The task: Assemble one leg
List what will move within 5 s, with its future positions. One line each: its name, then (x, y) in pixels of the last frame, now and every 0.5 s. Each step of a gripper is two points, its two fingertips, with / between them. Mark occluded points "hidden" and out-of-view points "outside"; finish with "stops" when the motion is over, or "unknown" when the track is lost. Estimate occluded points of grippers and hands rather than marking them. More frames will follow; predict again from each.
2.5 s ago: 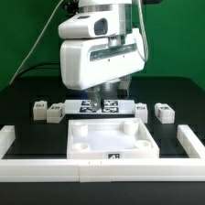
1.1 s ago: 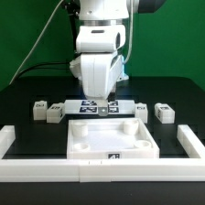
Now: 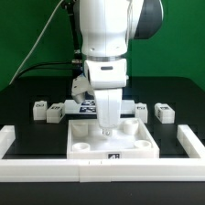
white square tabletop: (111, 140) (110, 141) (110, 145) (115, 145) (134, 144) (147, 144) stops
gripper: (107, 134)/(104, 120) (107, 135)/(104, 121) (105, 129)/(105, 127) (106, 128)/(106, 127) (131, 127)/(131, 126) (139, 127)/(139, 126) (140, 133)/(137, 121) (140, 133)/(137, 119) (145, 106)/(151, 96) (140, 107)/(156, 98) (146, 105)/(172, 101)

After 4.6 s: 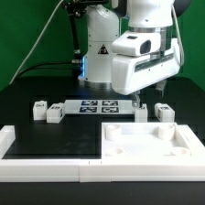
white table leg with tags: (165, 113) (165, 113) (165, 113) (165, 113) (165, 113) (165, 113) (166, 112) (167, 111) (172, 89) (166, 90) (165, 89)
gripper: (139, 106)/(157, 98) (150, 106)/(175, 102) (149, 103)/(173, 99) (154, 102)/(179, 97) (156, 108)/(180, 103) (156, 113)/(179, 108) (163, 112)/(173, 110) (163, 111)/(173, 109) (168, 88)/(179, 86) (165, 92)/(176, 90) (160, 84)/(173, 83)

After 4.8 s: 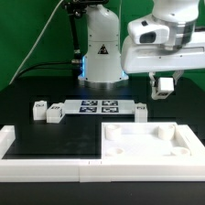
white table leg with tags: (163, 88) (168, 89) (181, 99) (178, 104) (178, 109) (180, 115) (182, 121) (184, 127) (184, 131) (182, 133) (182, 133)
gripper: (157, 86)/(170, 85) (163, 84)/(176, 83) (174, 97)/(188, 95) (173, 101)/(187, 99) (170, 98)/(184, 96) (169, 113)/(185, 111) (172, 116)/(187, 114) (176, 119)/(191, 117) (176, 125)/(191, 123) (167, 126)/(198, 122) (166, 122)/(200, 117)

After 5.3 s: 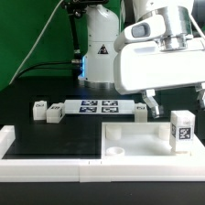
white square tabletop: (147, 145) (147, 145) (147, 145) (144, 144) (140, 143) (143, 143) (147, 144) stops
white table leg with tags: (182, 133) (182, 133) (182, 133) (177, 133) (173, 132) (176, 132) (181, 132) (184, 134) stops
gripper: (163, 116)/(198, 111) (164, 120)/(199, 114) (159, 123)/(194, 118) (157, 130)/(193, 125) (167, 129)/(184, 126) (167, 128)/(185, 127) (167, 126)/(184, 129) (170, 124)/(184, 129) (165, 123)/(200, 130) (163, 127)/(203, 125) (164, 131)/(197, 123)

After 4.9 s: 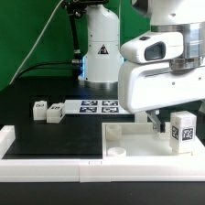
gripper: (164, 131)/(197, 123) (173, 129)/(189, 125) (172, 127)/(189, 128) (173, 126)/(186, 130) (172, 124)/(186, 132) (167, 125)/(203, 130) (165, 132)/(203, 126) (173, 131)/(193, 128) (173, 130)/(191, 130) (176, 129)/(189, 133) (180, 128)/(188, 134)

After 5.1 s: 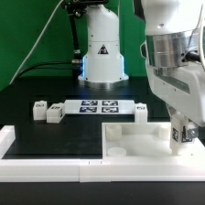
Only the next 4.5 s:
gripper: (179, 127)/(190, 135) (171, 126)/(203, 133) (166, 132)/outside (171, 133)/(197, 129) (174, 132)/(191, 131) (175, 130)/(189, 134) (179, 129)/(188, 135) (170, 127)/(203, 133) (168, 131)/outside (169, 133)/(199, 128)

